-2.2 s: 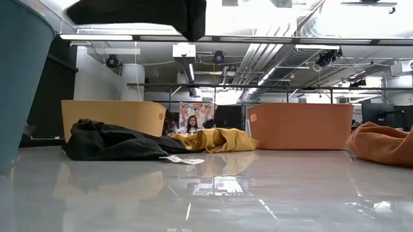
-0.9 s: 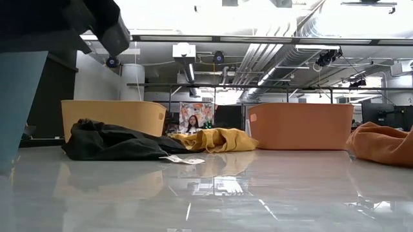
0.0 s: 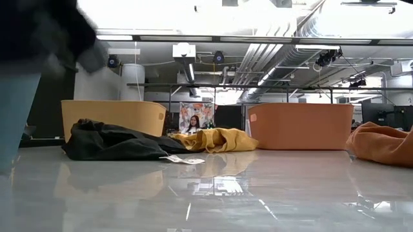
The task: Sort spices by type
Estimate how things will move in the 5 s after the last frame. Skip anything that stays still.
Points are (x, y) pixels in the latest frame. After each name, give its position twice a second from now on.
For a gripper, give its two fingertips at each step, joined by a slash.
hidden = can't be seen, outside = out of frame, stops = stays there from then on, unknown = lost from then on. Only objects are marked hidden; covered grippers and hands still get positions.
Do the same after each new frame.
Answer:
robot's right gripper: outside outside outside outside outside outside outside outside outside outside (133, 136)/(133, 136)

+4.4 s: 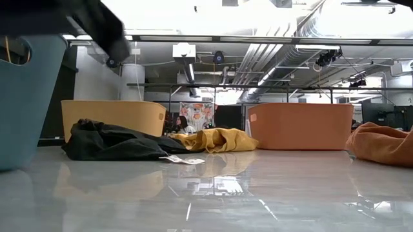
glass spice jar with barcode label: hidden hidden hidden (217, 140) (222, 140) (222, 140) (222, 140) (222, 140) (220, 141) (184, 85) (133, 1)
robot's left gripper: outside outside outside outside outside outside (224, 10)/outside (225, 136)/(216, 140) (232, 144)/(234, 148) (219, 123)/(219, 122) outside
robot's right gripper: outside (112, 137)/(112, 137) (194, 140)/(194, 140) (214, 86)/(214, 86) (218, 19)/(215, 37) (288, 59)/(270, 66) outside outside/(401, 4) outside/(405, 15) outside/(398, 15) outside/(383, 15)

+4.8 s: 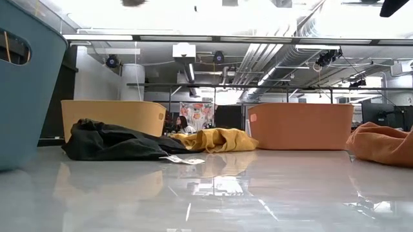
robot's left gripper: (167, 4)/outside outside outside outside outside outside (135, 42)/(135, 42) (120, 72)/(120, 72) stops
robot's right gripper: outside/(387, 15) outside/(369, 19) (336, 10)/(346, 27) (338, 10)/(347, 27) outside/(325, 0) (324, 23)/(331, 35) (358, 62)/(358, 63) (336, 52)/(336, 52) (298, 31)/(298, 31) (287, 72)/(287, 72) (300, 105)/(300, 105)

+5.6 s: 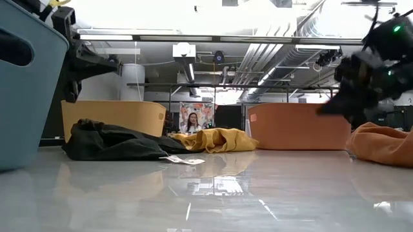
robot's left gripper: (117, 71)/(117, 71) (106, 38)/(106, 38) (106, 34)/(106, 34) (106, 37)/(106, 36) (91, 46)/(91, 46) (95, 52)/(95, 52) stops
robot's right gripper: (318, 118)/(318, 118) (319, 54)/(319, 54) (319, 56)/(319, 56) (319, 56)/(319, 56) (319, 59)/(319, 59) (320, 64)/(320, 64) (320, 64)/(320, 64) (331, 54)/(331, 54) (331, 57)/(331, 57) stops

